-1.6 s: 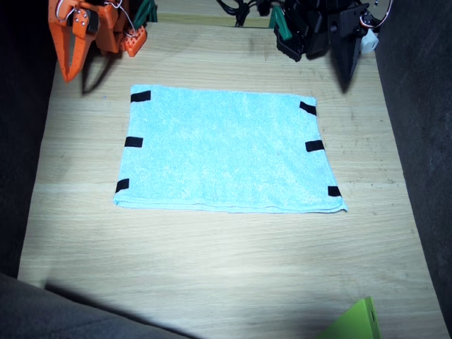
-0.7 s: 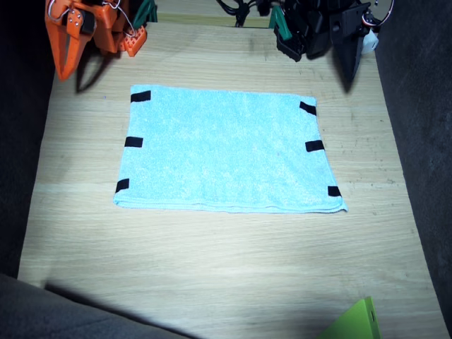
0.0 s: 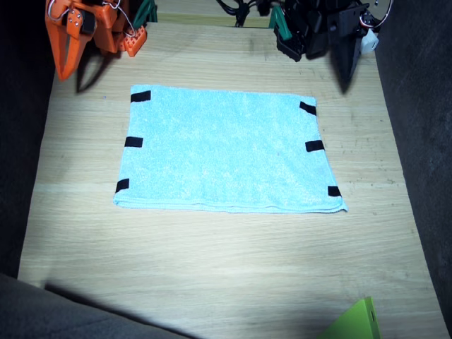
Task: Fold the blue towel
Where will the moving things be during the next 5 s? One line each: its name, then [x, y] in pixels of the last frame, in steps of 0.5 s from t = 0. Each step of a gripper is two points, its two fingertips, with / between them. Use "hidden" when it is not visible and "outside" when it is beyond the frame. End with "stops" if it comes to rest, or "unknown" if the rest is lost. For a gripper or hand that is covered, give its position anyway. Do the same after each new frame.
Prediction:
left gripper: [60, 80]/[63, 79] [78, 97]/[85, 97] [95, 115]/[107, 116] [110, 118]/[128, 119] [120, 116]/[145, 117] [122, 120]/[146, 122] [124, 123]/[147, 124] [126, 125]/[148, 126] [133, 131]/[138, 130] [141, 112]/[145, 111] [157, 109]/[163, 107]
right gripper: [344, 90]/[346, 88] [346, 103]/[348, 101] [348, 116]/[351, 113] [344, 119]/[348, 117] [339, 116]/[344, 113] [334, 120]/[341, 117] [325, 129]/[337, 127] [316, 138]/[333, 136] [323, 134]/[339, 131] [322, 130]/[337, 128] [318, 125]/[335, 123]

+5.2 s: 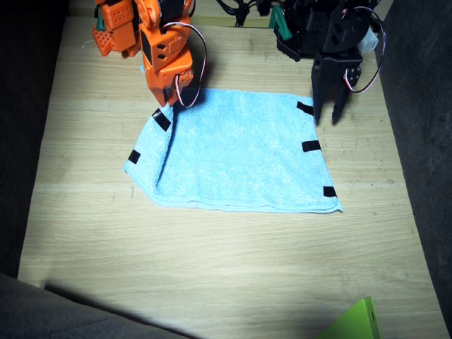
blue towel with black tape marks: [232, 148] [235, 149] [239, 149] [245, 148] [252, 147] [255, 149] [255, 149] [254, 146] stops
left gripper: [164, 107]/[169, 105] [171, 110]/[177, 107] [179, 112]/[184, 110] [191, 107]/[196, 105] [207, 100]/[211, 96] [216, 107]/[219, 104] [221, 119]/[223, 114] [228, 107]/[230, 102] [232, 86]/[235, 81] [203, 102]/[212, 94] [184, 109]/[197, 100]
right gripper: [316, 124]/[335, 121] [313, 122]/[331, 121] [309, 121]/[328, 121] [307, 120]/[326, 121] [307, 120]/[326, 121] [307, 119]/[325, 120] [305, 119]/[325, 119] [306, 119]/[326, 120] [307, 121]/[327, 121] [311, 126]/[335, 124] [316, 136]/[343, 131]

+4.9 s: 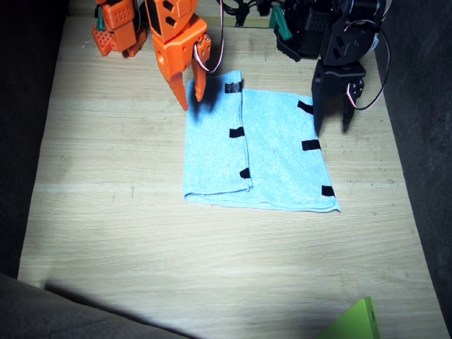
blue towel with black tape marks: [254, 145] [254, 145] [254, 145] [254, 145] [254, 145] [254, 145] [253, 145] [252, 146] [249, 145] [243, 145] [235, 143]
left gripper: [186, 111]/[199, 102] [169, 100]/[184, 92] [151, 90]/[168, 83] [139, 83]/[158, 77] [139, 85]/[158, 78] [136, 84]/[155, 78] [134, 83]/[153, 77] [132, 82]/[152, 76] [138, 84]/[157, 78] [145, 88]/[161, 82] [141, 90]/[157, 85]
right gripper: [316, 135]/[345, 131] [313, 140]/[334, 134] [310, 146]/[324, 137] [308, 149]/[321, 139] [305, 149]/[326, 138] [304, 151]/[323, 141] [309, 152]/[320, 145] [305, 148]/[310, 145] [296, 146]/[301, 144] [279, 142]/[285, 142] [257, 125]/[263, 126]

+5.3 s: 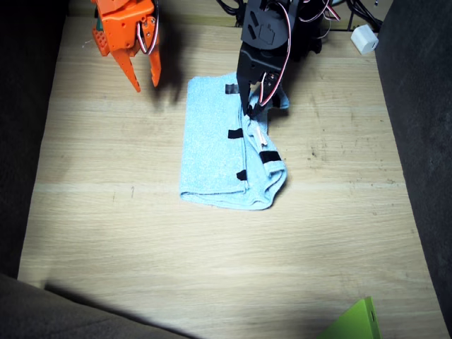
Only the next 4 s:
left gripper: [139, 92]/[155, 87] [138, 88]/[155, 83] [137, 86]/[154, 81] [140, 86]/[157, 81] [137, 90]/[154, 85] [132, 94]/[147, 90] [120, 81]/[125, 78] [87, 75]/[89, 73] [78, 85]/[81, 83]
right gripper: [245, 115]/[251, 118] [223, 105]/[228, 110] [214, 118]/[219, 123] [210, 113]/[226, 132] [204, 103]/[215, 123] [231, 114]/[240, 126] [333, 129]/[337, 128] [353, 97]/[356, 95] [350, 83]/[352, 81]

